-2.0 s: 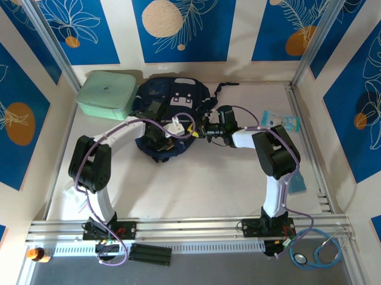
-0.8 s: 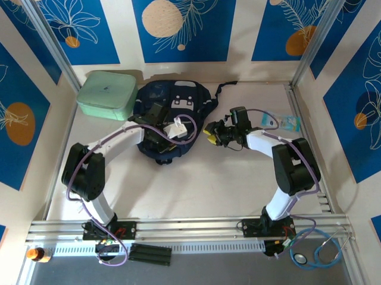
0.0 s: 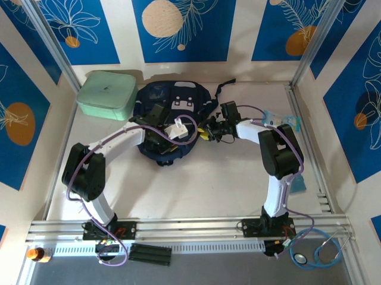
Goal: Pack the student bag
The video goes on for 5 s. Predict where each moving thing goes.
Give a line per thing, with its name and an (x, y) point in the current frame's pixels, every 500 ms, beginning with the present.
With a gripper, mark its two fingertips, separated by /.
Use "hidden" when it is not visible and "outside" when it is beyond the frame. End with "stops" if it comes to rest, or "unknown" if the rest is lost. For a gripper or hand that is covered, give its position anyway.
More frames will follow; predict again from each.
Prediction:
robot's left gripper: (175, 147)/(175, 147) (174, 147)/(175, 147) (175, 146)/(175, 147) (174, 147)/(174, 147) (175, 148)/(175, 148) (177, 148)/(177, 148) (178, 150)/(178, 150) (179, 148)/(179, 148) (182, 148)/(182, 148) stops
robot's right gripper: (198, 130)/(201, 135) (196, 131)/(201, 138) (197, 132)/(202, 138) (198, 143)/(201, 146) (202, 143)/(204, 145) (199, 139)/(202, 143) (194, 139)/(194, 139) (193, 135)/(195, 137) (200, 148)/(207, 148) (194, 144)/(201, 142) (192, 147)/(195, 145)

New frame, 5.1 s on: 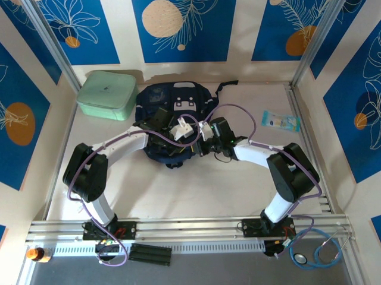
navy blue backpack: (174, 121) (174, 121) (175, 124) (174, 126) (175, 128) (176, 129) (174, 131) (173, 133) stops
robot's left gripper: (184, 147)/(184, 148) (183, 148)/(183, 148) (182, 150)/(182, 150) (177, 153)/(182, 159) (178, 137)/(185, 149) (179, 143)/(180, 148) (179, 141)/(179, 141) (176, 145)/(176, 145) stops
robot's right gripper: (193, 146)/(194, 145) (209, 141)/(209, 140) (213, 128)/(214, 128) (214, 131)/(222, 132) (219, 136)/(232, 139) (219, 135)/(232, 139) (208, 118)/(218, 123) (201, 110)/(208, 114) (201, 119)/(207, 122) (204, 121)/(205, 122) (205, 120)/(206, 120)

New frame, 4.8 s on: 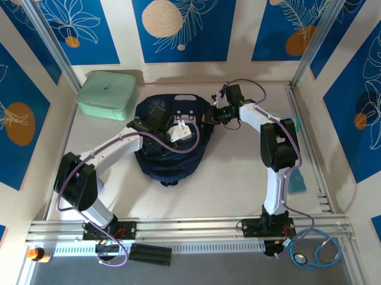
navy blue backpack: (173, 135) (175, 134) (177, 134) (177, 134) (179, 132) (181, 129) (181, 127) (180, 126) (179, 125) stops
robot's left gripper: (177, 145)/(177, 145) (178, 142)/(178, 142) (182, 141)/(182, 141) (183, 141)/(183, 141) (185, 136)/(185, 136) (190, 130)/(190, 130) (192, 127)/(192, 127) (182, 122)/(189, 128) (169, 140)/(180, 140) (182, 148)/(190, 147) (185, 142)/(190, 141)
robot's right gripper: (204, 120)/(204, 120) (205, 124)/(205, 124) (206, 133)/(206, 133) (206, 140)/(206, 140) (203, 149)/(203, 149) (193, 150)/(196, 149) (205, 127)/(211, 132) (200, 128)/(201, 129) (196, 126)/(196, 127) (194, 125)/(195, 126) (193, 125)/(194, 125)

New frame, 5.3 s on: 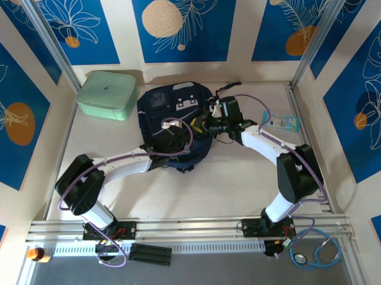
navy blue backpack: (176, 123) (176, 123) (179, 126) (185, 128) (193, 132) stops
lavender pencil case: hidden hidden (89, 179) (89, 179) (89, 179) (89, 179) hidden (90, 179) (90, 178) (91, 178) (105, 168)
robot's left gripper: (183, 141)/(189, 140) (184, 141)/(184, 141) (175, 145)/(175, 145) (168, 152)/(168, 152) (167, 152)/(167, 152) (162, 143)/(163, 143) (153, 133)/(163, 136) (109, 151)/(129, 144) (81, 171)/(97, 156) (83, 180)/(97, 166) (85, 177)/(97, 167)
robot's right gripper: (192, 125)/(192, 125) (192, 125)/(192, 125) (197, 126)/(197, 126) (210, 124)/(210, 124) (224, 128)/(224, 128) (227, 129)/(227, 129) (224, 129)/(229, 137) (231, 123)/(243, 135) (223, 120)/(237, 133) (220, 121)/(233, 133) (220, 121)/(232, 133)

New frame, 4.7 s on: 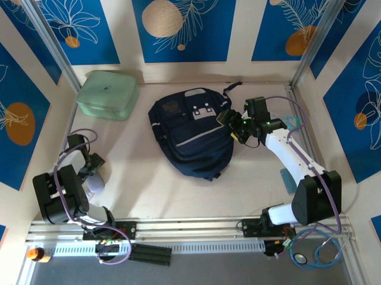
lavender pencil case: (91, 178) (114, 162) (138, 145) (162, 135) (169, 130) (183, 125) (221, 116) (242, 113) (247, 114) (249, 118) (237, 125)
robot's left gripper: (84, 179)/(98, 166) (88, 172)/(98, 164) (128, 145)/(137, 139) (160, 132)/(167, 124) (166, 129)/(171, 120) (162, 128)/(171, 114) (179, 126)/(196, 129) (202, 134)/(213, 145) (201, 138)/(208, 147) (204, 136)/(204, 136) (201, 110)/(201, 110)
robot's right gripper: (220, 121)/(232, 133) (220, 121)/(232, 133) (198, 128)/(211, 136) (168, 144)/(181, 143) (170, 136)/(178, 136) (180, 133)/(185, 133) (228, 118)/(232, 120) (241, 121)/(245, 124) (245, 121)/(249, 125) (250, 124)/(254, 127) (232, 132)/(236, 135)

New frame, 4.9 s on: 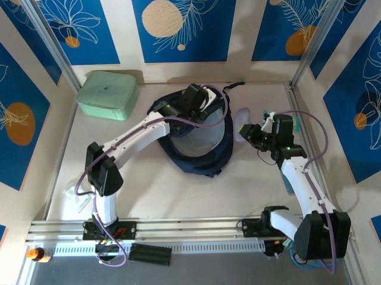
lavender pencil case: (242, 125) (219, 124) (200, 122) (199, 119) hidden hidden hidden hidden hidden hidden hidden
robot's left gripper: (199, 111)/(199, 111) (204, 108)/(204, 108) (202, 106)/(202, 106) (201, 105)/(201, 105) (201, 105)/(201, 105) (193, 119)/(208, 125) (162, 132)/(172, 127) (166, 134)/(171, 130) (166, 135)/(169, 133) (167, 137)/(171, 133) (170, 133)/(170, 133)
robot's right gripper: (241, 130)/(245, 134) (207, 137)/(211, 141) (198, 124)/(201, 128) (197, 119)/(201, 127) (213, 128)/(219, 138) (231, 131)/(240, 142) (226, 136)/(236, 146) (224, 137)/(233, 146) (222, 138)/(231, 147) (217, 135)/(225, 143) (212, 132)/(221, 141)

